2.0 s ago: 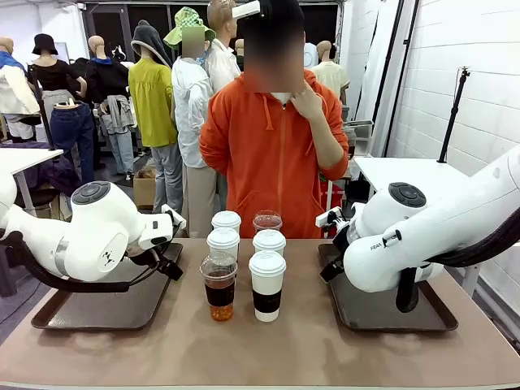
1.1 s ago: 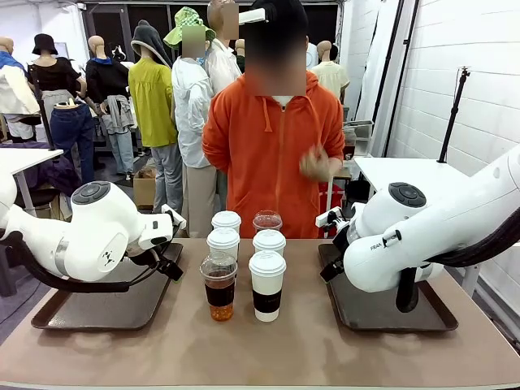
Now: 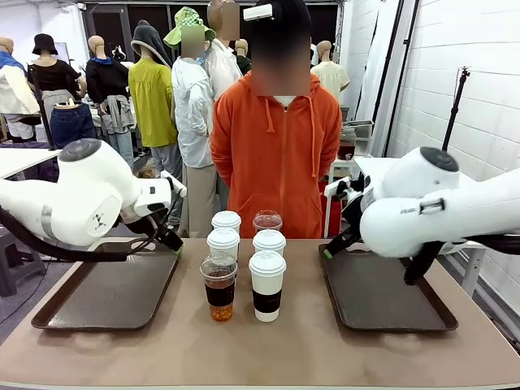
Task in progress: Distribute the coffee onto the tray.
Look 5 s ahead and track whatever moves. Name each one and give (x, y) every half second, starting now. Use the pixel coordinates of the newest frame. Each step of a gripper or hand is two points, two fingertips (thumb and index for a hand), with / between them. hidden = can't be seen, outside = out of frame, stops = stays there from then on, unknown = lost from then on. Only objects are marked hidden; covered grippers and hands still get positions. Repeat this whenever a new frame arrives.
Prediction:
white lidded coffee cup with black sleeve: (227, 239) (227, 239) (227, 239) (227, 239) (227, 239) (227, 239) (227, 239) (227, 239) (228, 238) (217, 230) (172, 214)
hand on the left: outside outside outside outside outside outside (218, 226)/(211, 233) (238, 203)/(215, 205) (242, 215)/(222, 216) (231, 206)/(210, 207) (188, 189)/(162, 187)
robot's left gripper: (183, 255)/(160, 240) (178, 238)/(154, 223) (178, 234)/(155, 219) (180, 217)/(160, 203) (179, 206)/(162, 196) stops
robot's right gripper: (350, 242)/(327, 256) (358, 219)/(337, 234) (356, 218)/(336, 233) (357, 195)/(341, 209) (354, 189)/(343, 203) (353, 190)/(341, 204) (354, 190)/(342, 204) (354, 190)/(343, 204) (354, 190)/(343, 204) (354, 190)/(343, 204) (355, 186)/(345, 198)

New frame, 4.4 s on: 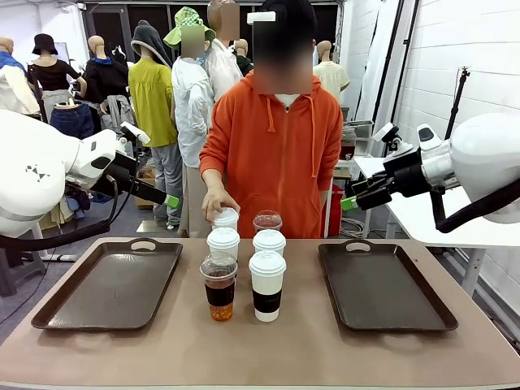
white lidded coffee cup with black sleeve: (227, 234) (179, 213) (143, 216) (118, 223) (110, 232) stops
hand on the left: (240, 210)/(220, 212) (195, 188)/(169, 186) (158, 192)/(134, 192) (133, 201)/(108, 200) (125, 212)/(97, 208) (144, 216)/(125, 215) outside outside outside outside outside
robot's right gripper: (354, 190)/(343, 204) (354, 187)/(344, 200) (358, 182)/(346, 193) (353, 192)/(343, 202) (343, 196)/(338, 209) (339, 204)/(336, 216) (339, 203)/(336, 216) (329, 209)/(330, 223) (322, 219)/(325, 233) (316, 225)/(317, 237) (315, 225)/(317, 237)

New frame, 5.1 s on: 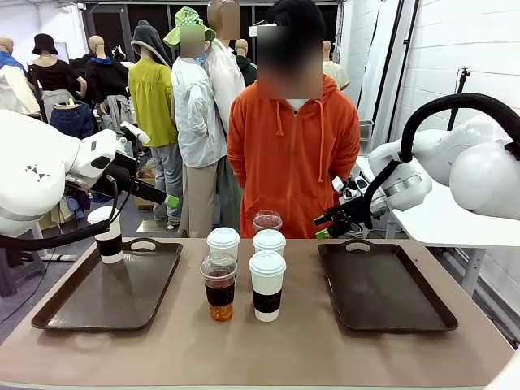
white lidded coffee cup with black sleeve: (224, 258) (224, 258) (224, 258) (224, 258) (224, 258) (224, 258) (199, 225) (164, 215) (149, 224) (149, 231) (148, 233)
clear iced coffee cup with black sleeve: (267, 238) (267, 238) (267, 238) (267, 238) (267, 238) (267, 238) (267, 238) (267, 238) (267, 238) (271, 235) (289, 222)
hand on the left: outside outside (233, 227)/(226, 234) (238, 231)/(222, 234) (242, 236)/(219, 233) (241, 235)/(220, 233) (216, 202)/(193, 197) (182, 192)/(155, 186) (166, 204)/(139, 201) (175, 213)/(149, 208) (223, 209)/(208, 212)
robot's right gripper: (315, 225)/(317, 237) (308, 230)/(310, 241) (295, 233)/(295, 245) (287, 233)/(287, 245) (282, 232)/(283, 244) (277, 234)/(278, 245) (272, 235)/(272, 246) (264, 237)/(265, 247) (263, 239)/(263, 246) (264, 238)/(264, 244) (277, 217)/(279, 222)

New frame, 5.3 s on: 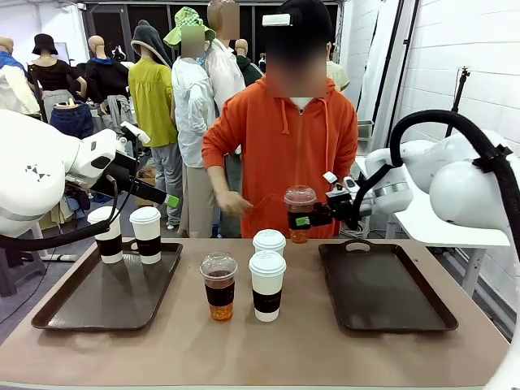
white lidded coffee cup with black sleeve: (269, 260) (269, 260) (269, 260) (269, 260) (269, 260) (269, 260) (268, 260) (268, 259) (244, 255) (187, 245) (129, 234)
clear iced coffee cup with black sleeve: (300, 214) (327, 219) (340, 230) (341, 236) (342, 241) stops
hand on the left: (253, 207)/(244, 214) (243, 227)/(239, 235) outside outside outside outside outside outside (262, 227)/(241, 226) (204, 217)/(180, 215) (147, 206)/(119, 204)
robot's right gripper: (293, 217)/(295, 223) (322, 222)/(325, 228) (333, 232)/(335, 239) (334, 239)/(335, 246) (336, 243)/(338, 250) (337, 242)/(339, 251) (342, 243)/(344, 253) (355, 250)/(357, 258) (361, 247)/(362, 255) stops

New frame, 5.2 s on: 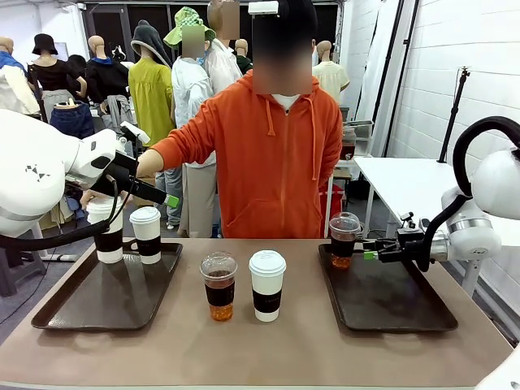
white lidded coffee cup with black sleeve: (106, 230) (94, 247) (91, 254) stops
white lidded coffee cup with black sleeve: (267, 285) (267, 285) (267, 285) (267, 285) (267, 285) (267, 285) (267, 285) (267, 285) (267, 285) (267, 285) (276, 268)
hand on the left: (124, 202)/(95, 200) (110, 220)/(78, 217) (106, 226)/(71, 227) (210, 197)/(191, 204) (240, 218)/(230, 222) (237, 236)/(229, 241) (225, 240)/(220, 245) (220, 237)/(216, 243) (218, 232)/(213, 238) (218, 231)/(214, 237) (219, 227)/(214, 235)
hand on the right: outside outside outside outside outside outside (320, 193)/(324, 203) (298, 226)/(310, 238) (270, 266)/(291, 281) (251, 280)/(277, 287) (264, 262)/(285, 270)
robot's right gripper: (363, 248)/(364, 256) (366, 255)/(369, 264) (353, 262)/(359, 274) (337, 265)/(342, 279) (327, 270)/(331, 285) stops

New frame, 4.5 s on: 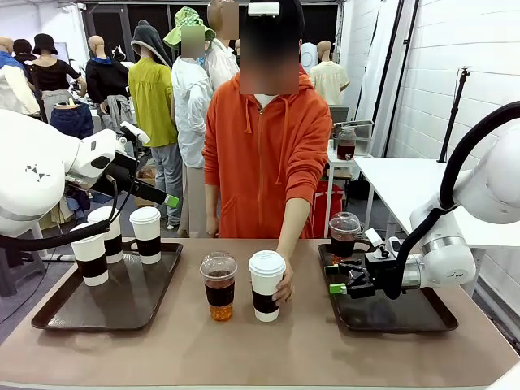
white lidded coffee cup with black sleeve: (267, 285) (276, 268) (261, 211) (252, 206) (197, 194) (105, 240) (76, 271) (70, 277) stops
hand on the left: (218, 231)/(214, 237) (219, 227)/(214, 235) (254, 173)/(241, 186) (256, 182)/(249, 198) (207, 167)/(188, 180) (124, 216)/(88, 211) (95, 252)/(59, 240) (94, 254)/(54, 243) (238, 177)/(229, 184) (227, 223)/(223, 230) (232, 226)/(228, 233)
hand on the right: (251, 280)/(277, 287) (264, 262)/(285, 270) (258, 202)/(263, 213) (253, 196)/(250, 206) (264, 197)/(261, 212) (316, 233)/(323, 238) (313, 234)/(318, 241) (313, 234)/(318, 241) (318, 236)/(323, 242) outside outside
robot's right gripper: (325, 272)/(330, 289) (325, 272)/(330, 289) (325, 272)/(330, 289) (325, 272)/(330, 289) (325, 272)/(330, 289) (308, 272)/(311, 288) (281, 269)/(280, 286) (261, 272)/(260, 290) (261, 273)/(260, 290) (254, 272)/(252, 289) (241, 276)/(240, 293)

